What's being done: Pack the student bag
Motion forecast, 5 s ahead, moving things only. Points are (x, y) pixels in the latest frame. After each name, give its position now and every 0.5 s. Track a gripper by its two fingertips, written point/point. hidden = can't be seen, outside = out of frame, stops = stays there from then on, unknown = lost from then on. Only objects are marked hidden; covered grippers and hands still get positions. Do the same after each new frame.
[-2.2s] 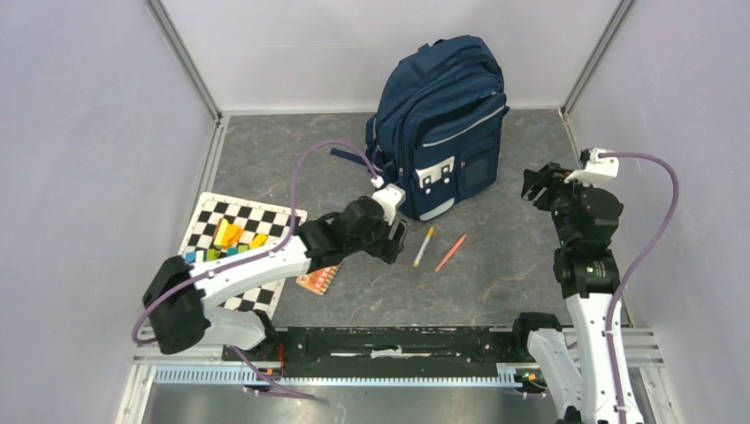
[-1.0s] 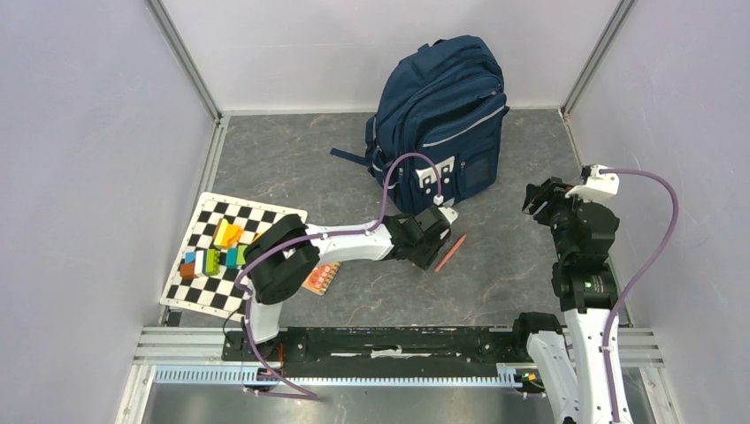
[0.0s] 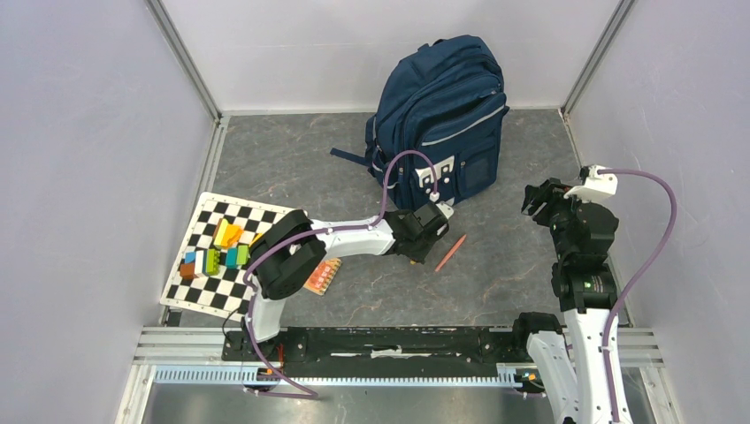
white marker with yellow cap: (423, 247) (427, 241) (434, 162) (447, 92) (451, 96) (451, 110) (451, 112) hidden hidden hidden hidden
robot's left gripper: (419, 254)/(420, 255) (414, 257)/(416, 258) (418, 195)/(420, 197) (437, 104)/(438, 105) (441, 109)/(443, 110) (440, 126)/(441, 127) (436, 125)/(444, 133) (424, 119)/(444, 139) (415, 216)/(431, 236) (429, 262)/(439, 277) (438, 263)/(446, 275)
robot's right gripper: (528, 186)/(552, 191) (530, 186)/(554, 193) (537, 185)/(562, 192) (538, 182)/(562, 189) (538, 180)/(563, 187) (540, 175)/(566, 182) (538, 174)/(564, 182) (538, 173)/(563, 180) (535, 176)/(561, 183) (539, 186)/(564, 194) (540, 190)/(566, 198)

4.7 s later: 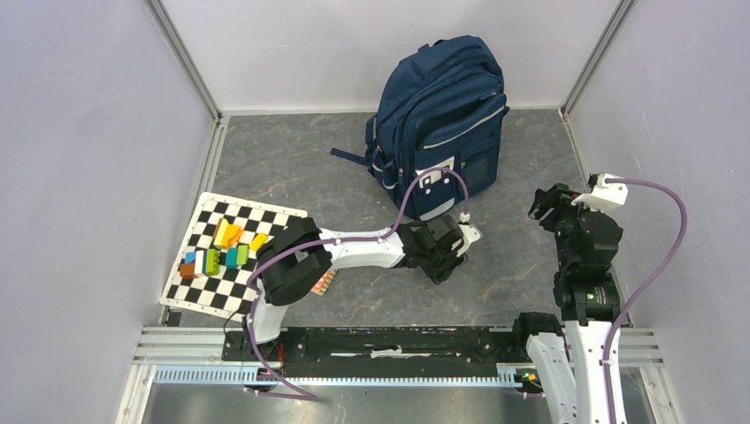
orange-red pen: hidden hidden (455, 236) (458, 114) (462, 94) (462, 100) hidden hidden hidden hidden hidden
robot's left gripper: (436, 265)/(446, 277) (441, 264)/(446, 270) (437, 263)/(438, 263) (448, 142)/(449, 143) (444, 119)/(445, 119) (439, 125)/(443, 129) (427, 110)/(446, 130) (387, 96)/(419, 112) (384, 105)/(414, 116) (388, 111)/(416, 122) (388, 110)/(417, 122)
robot's right gripper: (539, 189)/(565, 197) (541, 190)/(567, 198) (548, 188)/(574, 198) (551, 179)/(577, 189) (554, 172)/(580, 182) (553, 167)/(579, 176) (536, 157)/(565, 164) (509, 104)/(538, 96) (471, 93)/(496, 79) (475, 102)/(500, 86) (474, 100)/(492, 88)

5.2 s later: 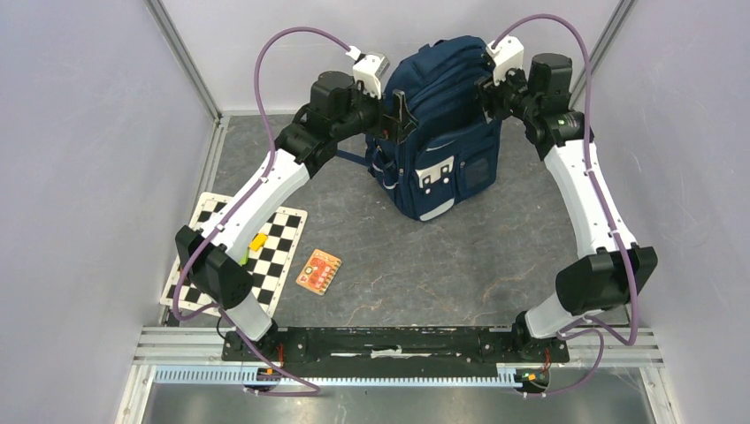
robot's left gripper: (389, 112)/(417, 123) (391, 116)/(419, 126) (391, 116)/(419, 126) (394, 118)/(417, 127) (403, 122)/(414, 127) (405, 122)/(414, 125) (407, 122)/(411, 124) (408, 123)/(411, 124) (388, 124)/(411, 135) (313, 207)/(345, 214) (312, 255)/(345, 263)
robot's right gripper: (476, 100)/(494, 88) (481, 90)/(486, 87) (488, 88)/(488, 88) (483, 90)/(483, 90) (457, 100)/(457, 100) (427, 113)/(427, 113) (427, 114)/(427, 114) (461, 105)/(461, 105) (498, 94)/(498, 94) (492, 95)/(492, 95) (496, 100)/(496, 100)

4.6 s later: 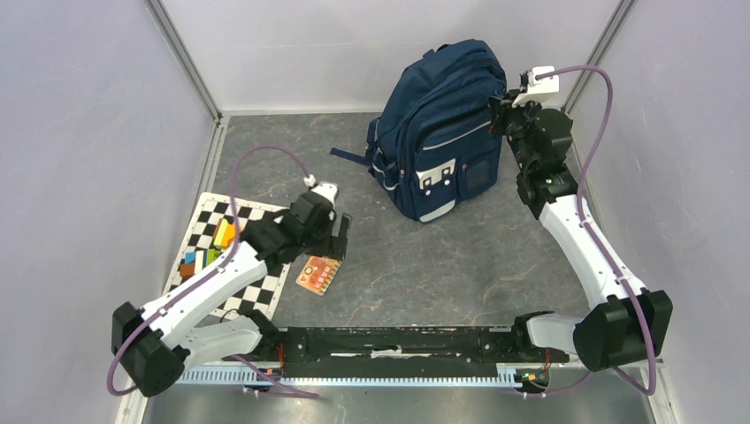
small orange spiral notebook: (319, 271) (319, 271) (320, 271) (332, 258) (388, 182) (447, 166) (420, 223) (407, 246) stops
robot's left gripper: (311, 239)/(343, 246) (312, 263)/(341, 270) (327, 275)/(334, 277) (340, 258)/(340, 258) (371, 194)/(371, 194) (452, 138)/(452, 138) (433, 141)/(437, 144) (378, 222)/(400, 230) (374, 220)/(399, 218) (379, 237)/(399, 231) (387, 238)/(401, 232)
robot's right gripper: (492, 97)/(492, 97) (498, 101)/(498, 101) (500, 102)/(500, 102) (502, 102)/(502, 102) (504, 105)/(504, 105) (506, 107)/(506, 107) (507, 110)/(507, 110) (499, 118)/(524, 116) (491, 169)/(520, 167) (444, 228)/(460, 226) (418, 253)/(430, 251)

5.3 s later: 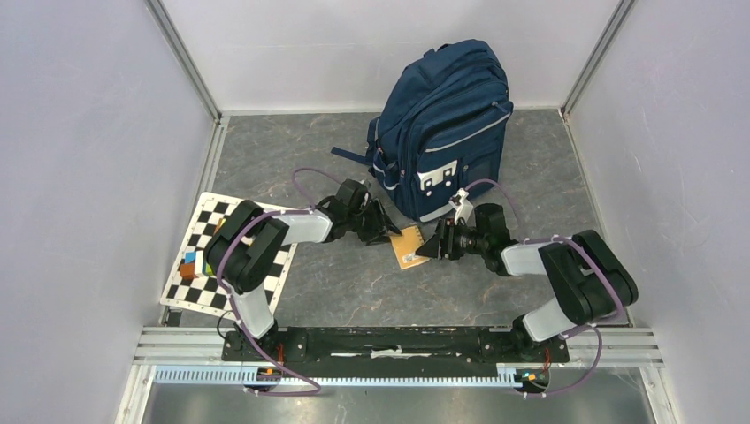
small orange spiral notebook: (408, 246) (407, 246) (409, 234) (412, 196) (406, 153) (407, 137) (428, 110) (440, 95) (442, 90) hidden hidden
robot's left gripper: (390, 240)/(400, 234) (388, 243)/(399, 237) (386, 244)/(401, 236) (371, 200)/(392, 192) (394, 151)/(403, 149) (405, 143)/(405, 143) (427, 118)/(427, 118) (434, 96)/(434, 96) (438, 112)/(438, 112) (429, 116)/(446, 131) (422, 107)/(445, 124)
robot's right gripper: (416, 253)/(426, 252) (416, 250)/(423, 250) (418, 242)/(419, 242) (429, 198)/(430, 197) (423, 157)/(424, 156) (421, 147)/(425, 139) (475, 108)/(496, 101) (488, 104)/(509, 98) (490, 103)/(512, 98) (490, 104)/(512, 99) (500, 97)/(523, 96)

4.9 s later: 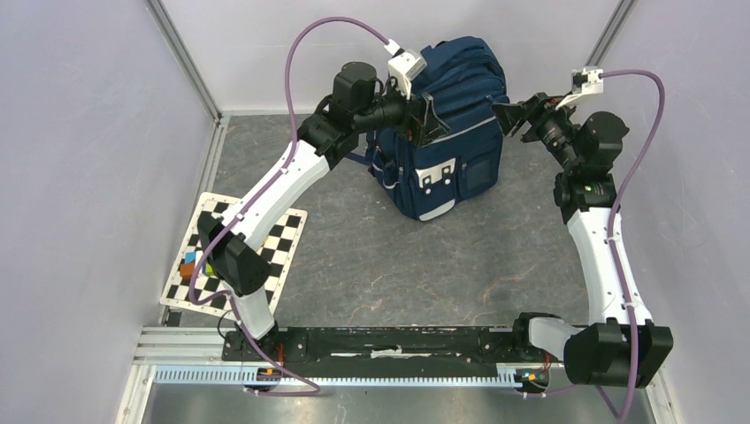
robot's left gripper: (426, 110)/(448, 128) (399, 100)/(428, 112) (386, 113)/(416, 119) (387, 115)/(417, 120) (394, 114)/(423, 120) (408, 107)/(429, 114) (420, 111)/(420, 111) (422, 111)/(422, 111) (421, 110)/(421, 110) (404, 103)/(427, 113) (398, 113)/(416, 120)
robot's right gripper: (495, 105)/(518, 103) (496, 85)/(521, 81) (478, 97)/(497, 93) (477, 101)/(493, 98) (485, 102)/(493, 100) (484, 100)/(486, 100) (452, 104)/(454, 104) (396, 137)/(396, 137) (404, 160)/(410, 159) (466, 106)/(493, 108) (444, 115)/(467, 110)

